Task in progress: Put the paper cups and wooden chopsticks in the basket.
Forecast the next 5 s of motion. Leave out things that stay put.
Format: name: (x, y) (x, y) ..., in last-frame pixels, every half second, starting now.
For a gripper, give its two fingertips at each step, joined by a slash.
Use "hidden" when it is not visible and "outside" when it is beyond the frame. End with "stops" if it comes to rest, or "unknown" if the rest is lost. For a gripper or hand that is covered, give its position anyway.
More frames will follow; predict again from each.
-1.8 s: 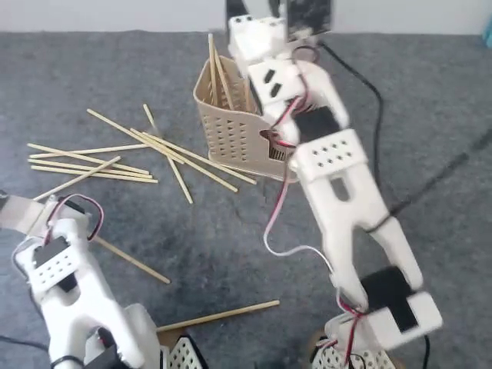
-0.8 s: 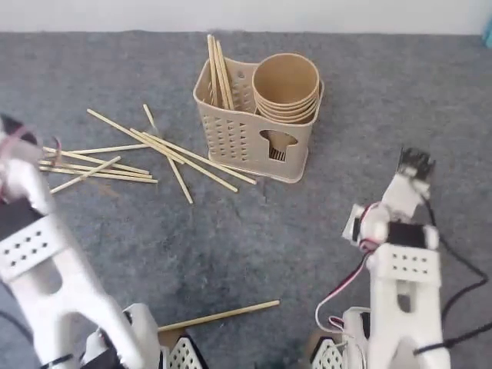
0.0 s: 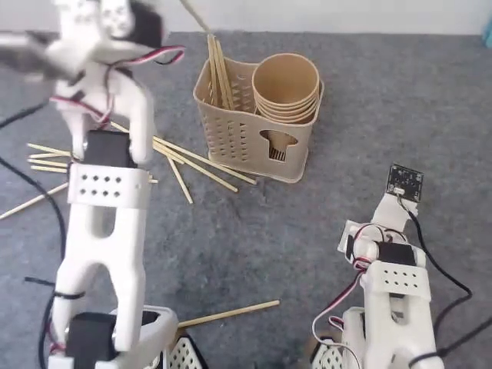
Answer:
wooden chopstick: (172, 0) (198, 38) (229, 79) (238, 91) stops
wooden chopstick: (211, 317) (211, 317) (211, 317) (211, 317) (211, 317) (211, 317) (211, 317) (211, 317) (199, 311) (192, 274) (201, 162)
left gripper: outside (171, 0)/(181, 0) (171, 2)/(210, 0) (89, 116)/(132, 93) (45, 193)/(76, 171) (21, 227)/(43, 210) (8, 223)/(23, 203) stops
right gripper: (354, 244)/(372, 246) (354, 243)/(372, 244) (353, 243)/(372, 244) (347, 245)/(366, 244) (298, 267)/(313, 258) (254, 293)/(263, 277) (231, 317)/(237, 300) (208, 324)/(211, 309) (203, 316)/(205, 307) (204, 282)/(207, 278) (211, 184)/(218, 181)

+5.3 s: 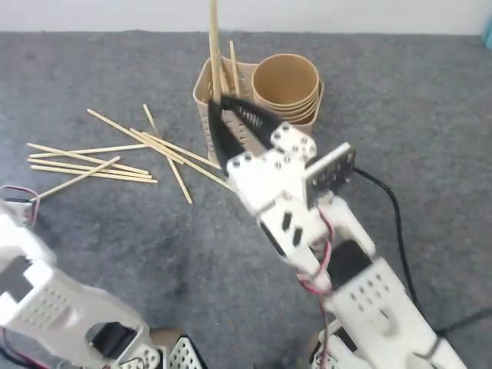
wooden chopstick: (215, 68) (235, 71) (252, 77) (258, 91) stops
wooden chopstick: (60, 188) (60, 188) (60, 188) (60, 187) (61, 186) (65, 197) (64, 206) (52, 166) (80, 66) (156, 27) (193, 38)
left gripper: (8, 223)/(23, 203) (8, 223)/(23, 203) (8, 223)/(23, 203) (11, 219)/(26, 199) (22, 210)/(34, 190) (39, 207)/(48, 195) (38, 202)/(43, 196) (11, 151)/(17, 146) (27, 26)/(38, 25) (123, 0)/(134, 0) (173, 0)/(185, 0)
right gripper: (211, 101)/(221, 98) (223, 71)/(243, 64) (240, 65)/(265, 55) (266, 151)/(281, 145) (255, 201)/(268, 197) (255, 201)/(268, 197) (255, 201)/(268, 197) (255, 201)/(268, 197) (260, 198)/(273, 194) stops

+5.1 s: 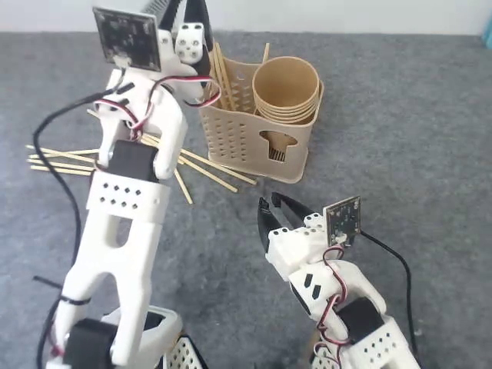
wooden chopstick: (198, 42) (213, 79) (215, 89) stops
wooden chopstick: (89, 151) (89, 151) (89, 151) (89, 151) (89, 151) (89, 151) (89, 162) (89, 177) stops
wooden chopstick: (88, 158) (88, 158) (88, 158) (88, 158) (88, 158) (88, 158) (84, 164) (79, 173) hidden hidden hidden
wooden chopstick: (90, 168) (90, 168) (90, 168) (90, 168) (90, 168) (90, 168) (84, 180) (77, 196) stops
wooden chopstick: (94, 175) (94, 175) (94, 175) (94, 175) (94, 175) (94, 175) (85, 188) (72, 208) stops
left gripper: (180, 0)/(192, 0) (195, 0)/(227, 0) (126, 23)/(167, 20) (60, 114)/(91, 99) (55, 150)/(77, 137) (53, 161)/(70, 147) (54, 160)/(65, 150) (44, 165)/(50, 162) (20, 190)/(26, 186) (6, 204)/(12, 200) outside
right gripper: (261, 198)/(274, 194) (261, 198)/(274, 194) (261, 198)/(274, 194) (261, 198)/(274, 194) (261, 198)/(274, 194) (261, 198)/(274, 194) (261, 198)/(274, 194) (260, 205)/(272, 200) (255, 220)/(268, 213) (239, 223)/(253, 215) (207, 210)/(221, 201)

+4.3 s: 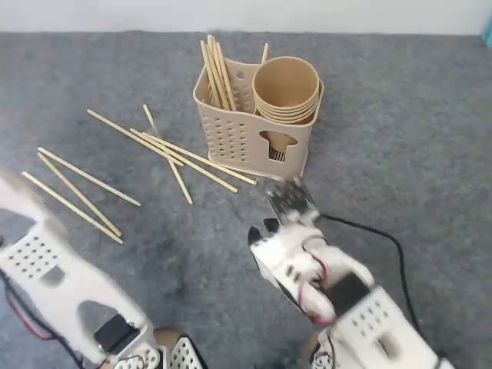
wooden chopstick: hidden hidden hidden hidden hidden (51, 231) (55, 230) (60, 229) stops
wooden chopstick: (168, 154) (168, 154) (168, 154) (166, 154) (165, 155) (165, 155) (190, 181) (220, 213) (238, 233) (238, 233) (221, 196)
left gripper: (6, 204)/(12, 200) outside outside outside outside (32, 218)/(38, 214) (37, 220)/(43, 216) (44, 222)/(49, 218) (48, 224)/(52, 220) stops
right gripper: (252, 228)/(266, 221) (220, 215)/(234, 207) (188, 202)/(202, 193) (183, 194)/(191, 187) (183, 193)/(193, 186) (187, 198)/(195, 192) (207, 210)/(214, 204) (229, 224)/(238, 217) (236, 228)/(244, 221) (218, 217)/(225, 211) (199, 177)/(205, 172)

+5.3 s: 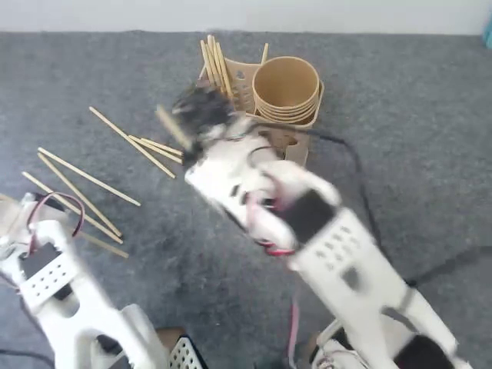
wooden chopstick: (61, 224) (61, 224) (61, 224) (60, 208) (64, 135) (123, 48) (172, 31) (192, 55) (213, 78) (221, 88) (221, 88)
wooden chopstick: (208, 168) (217, 135) (226, 102) (230, 89) stops
left gripper: (49, 221)/(54, 218) (50, 221)/(54, 217) (50, 221)/(55, 217) (40, 198)/(45, 195) (46, 126)/(54, 122) (92, 35)/(102, 33) (112, 17)/(125, 15) (103, 46)/(120, 40) (94, 75)/(116, 65) (73, 114)/(93, 103) (42, 160)/(58, 149)
right gripper: (187, 149)/(194, 145) (206, 95)/(224, 87) (225, 40)/(254, 30) (276, 87)/(295, 80) (312, 185)/(320, 181) (312, 223)/(318, 218) stops

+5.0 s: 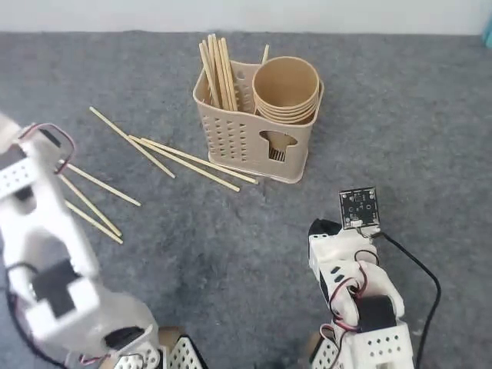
left gripper: (42, 160)/(58, 149) (52, 164)/(65, 155) outside outside outside outside outside outside outside outside outside
right gripper: (311, 224)/(317, 220) (311, 224)/(317, 220) (303, 225)/(309, 221) (296, 226)/(302, 222) (287, 224)/(292, 220) (268, 211)/(274, 208) (202, 220)/(209, 213) (142, 230)/(151, 220) (117, 235)/(125, 223) (110, 236)/(118, 225) (112, 234)/(118, 227)

